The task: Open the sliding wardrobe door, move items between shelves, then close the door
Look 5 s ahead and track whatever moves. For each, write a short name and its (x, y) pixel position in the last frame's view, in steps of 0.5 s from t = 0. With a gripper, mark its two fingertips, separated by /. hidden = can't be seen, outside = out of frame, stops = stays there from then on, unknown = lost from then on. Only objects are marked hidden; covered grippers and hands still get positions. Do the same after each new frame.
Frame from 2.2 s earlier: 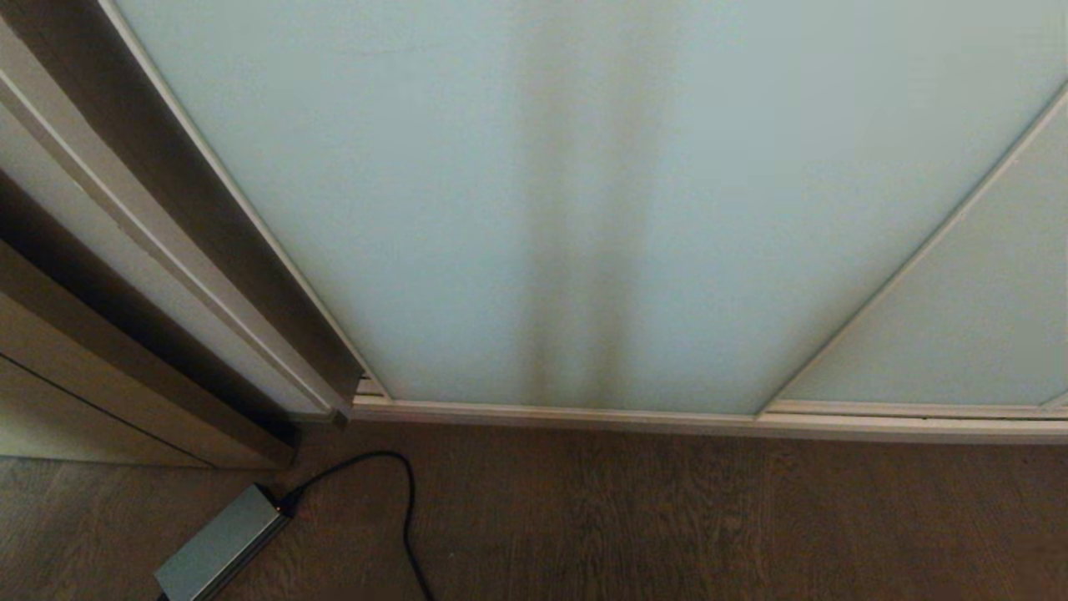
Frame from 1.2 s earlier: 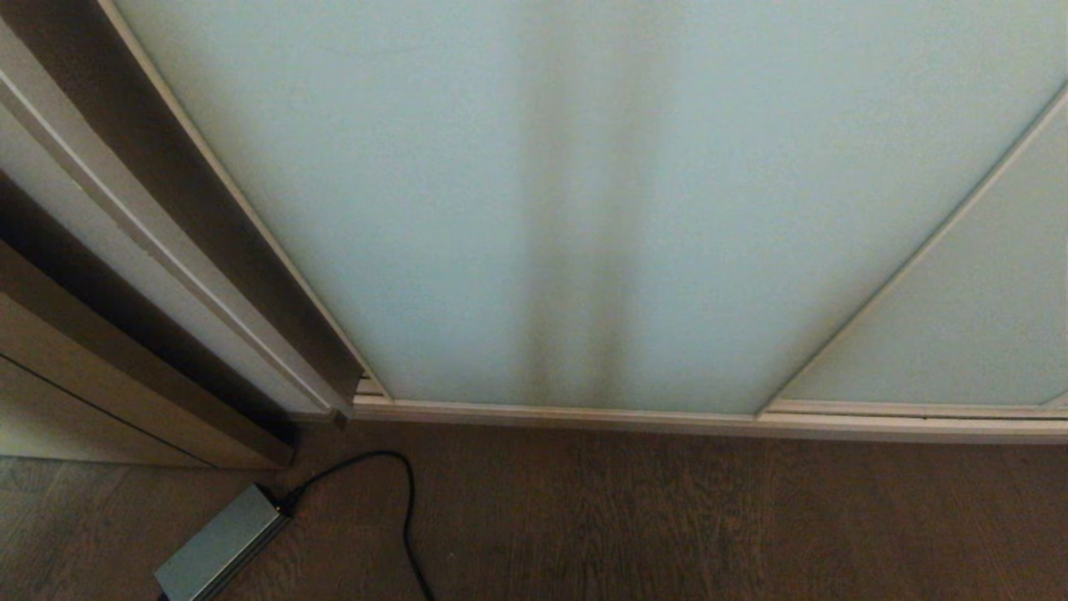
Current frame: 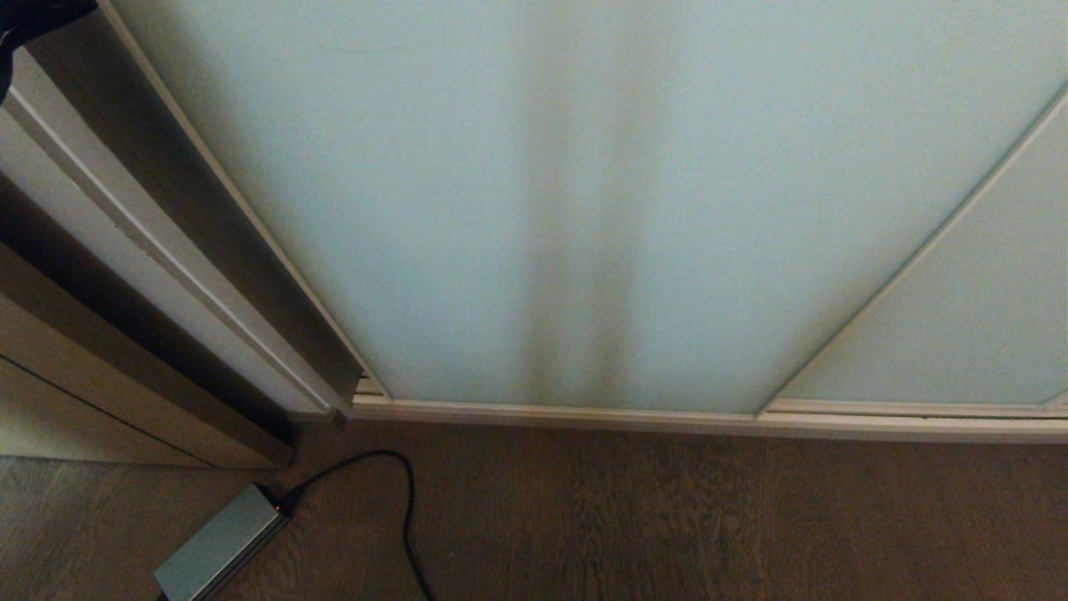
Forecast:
frosted glass sliding door: (584, 175) (584, 175) (595, 176) (607, 176) (619, 177) (670, 182) (710, 187) (744, 193) (765, 197) (778, 200) (784, 201)
robot's left gripper: outside outside outside outside (138, 5)/(139, 5) (226, 19)/(228, 19) (316, 44)/(317, 44) (392, 61)/(393, 61) (480, 77)/(481, 77) (470, 73)/(472, 73) (306, 26)/(308, 26)

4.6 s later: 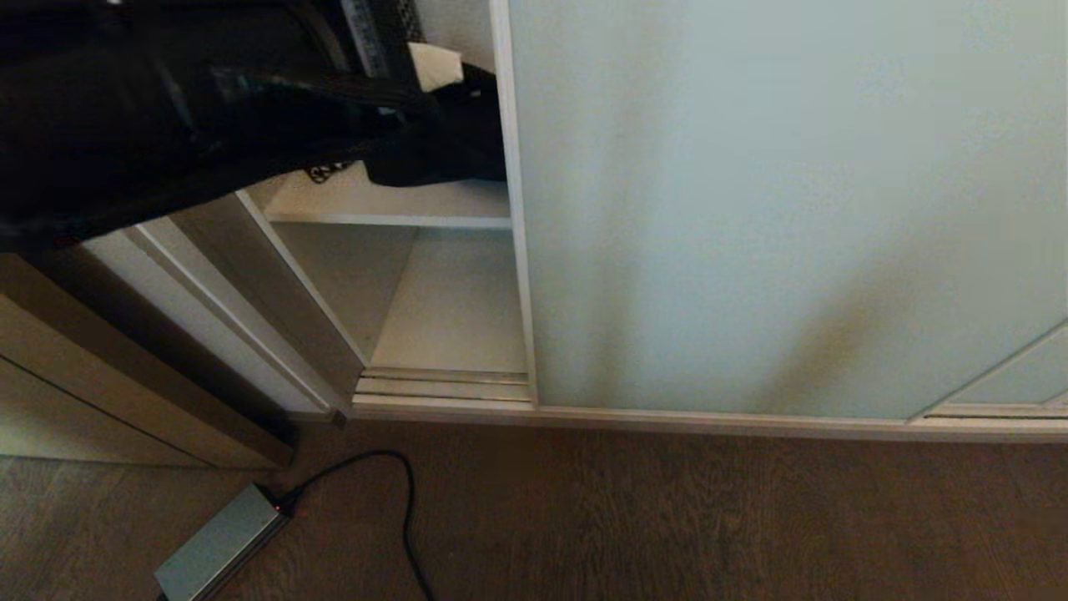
frosted glass sliding door: (781, 200) (785, 201) (789, 202) (794, 203) (800, 203) (826, 208) (867, 216) (903, 232) (930, 249) (949, 265) (957, 274)
robot's left gripper: (441, 62)/(442, 62) (309, 4)/(311, 3) outside outside outside (604, 17)/(605, 16) outside (267, 55)/(269, 55) outside outside outside

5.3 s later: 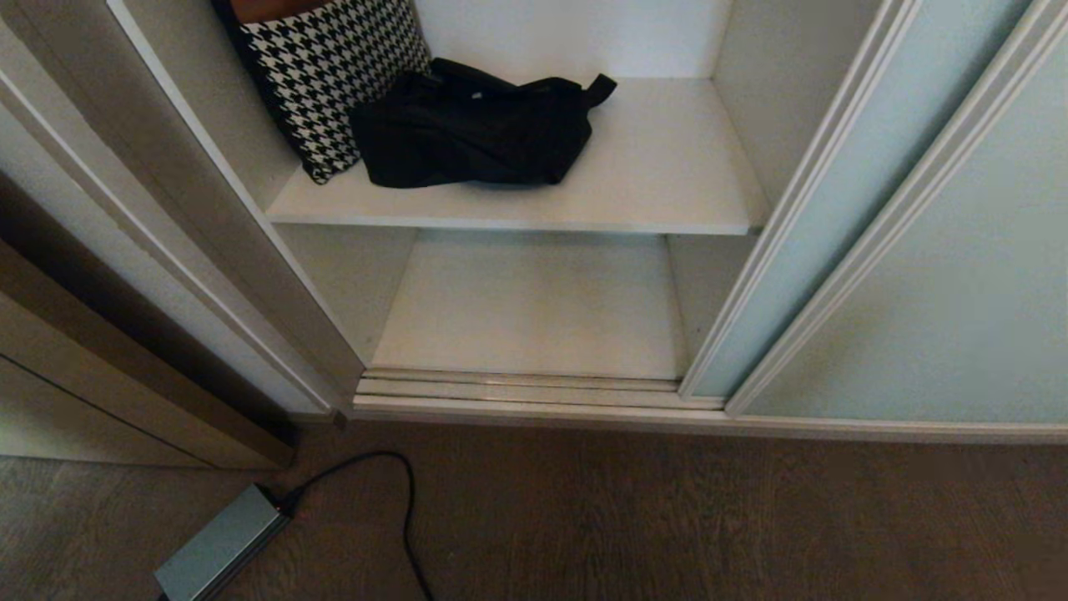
frosted glass sliding door: (959, 277) (962, 286) (966, 371) stops
black backpack: (474, 129) (474, 134) (469, 167) stops
robot's left gripper: outside outside outside outside outside outside (296, 116)/(299, 112) (381, 180)/(413, 142) (394, 194)/(434, 145) (362, 205)/(413, 146) (357, 227)/(412, 170)

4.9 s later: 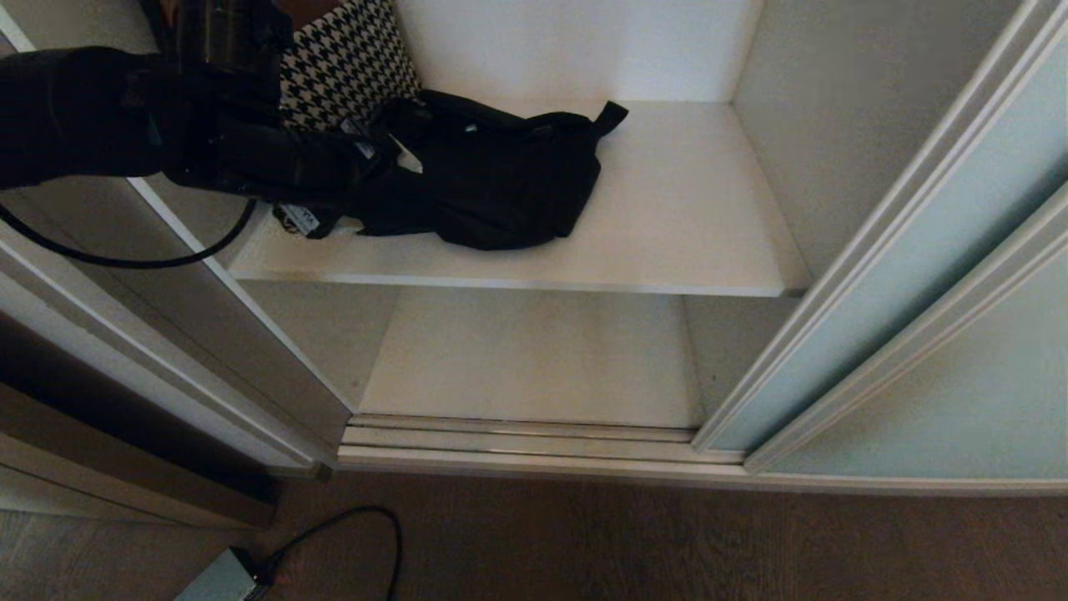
black backpack: (469, 174) (469, 174) (469, 174) (469, 174) (471, 173) (474, 171) (479, 174) (471, 182) (403, 215) (267, 283) (150, 361)
robot's left gripper: (355, 222)/(410, 164) (378, 213)/(426, 156) (398, 214)/(443, 159) (404, 205)/(445, 150) (415, 205)/(454, 155) (428, 188)/(445, 165) (444, 180)/(448, 176) (426, 152)/(431, 148) (362, 73)/(369, 69) outside outside

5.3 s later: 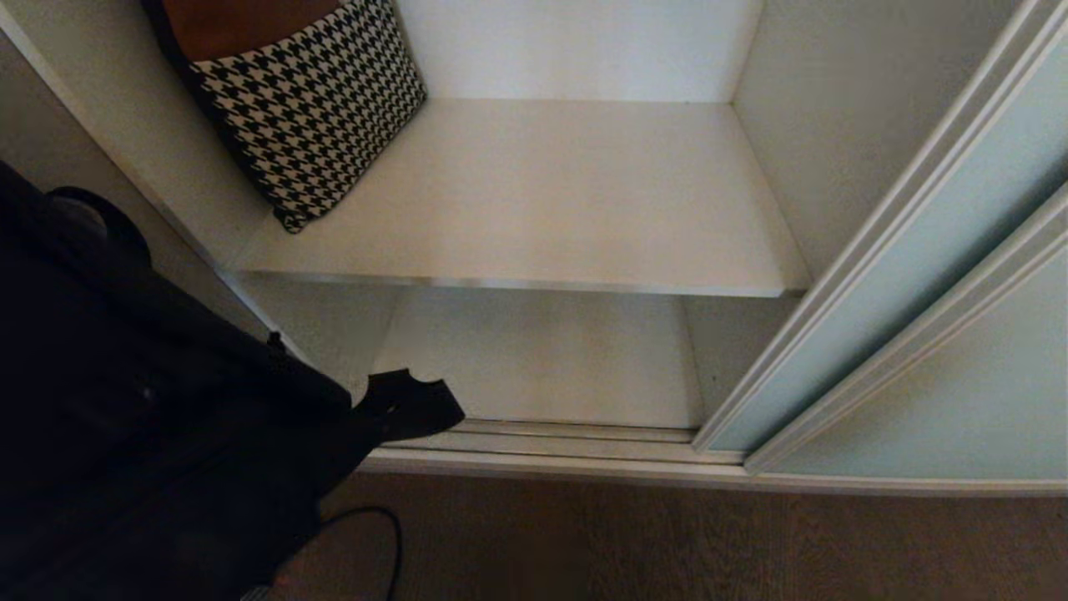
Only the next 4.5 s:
frosted glass sliding door: (968, 379) (968, 379) (968, 379) (968, 376) (963, 328) (961, 293) (963, 289) (963, 295) (966, 307) (969, 307)
black backpack: (113, 431) (124, 504) (121, 527) (116, 542) (109, 535) (101, 562) (100, 550) (104, 532) (110, 504) (118, 483)

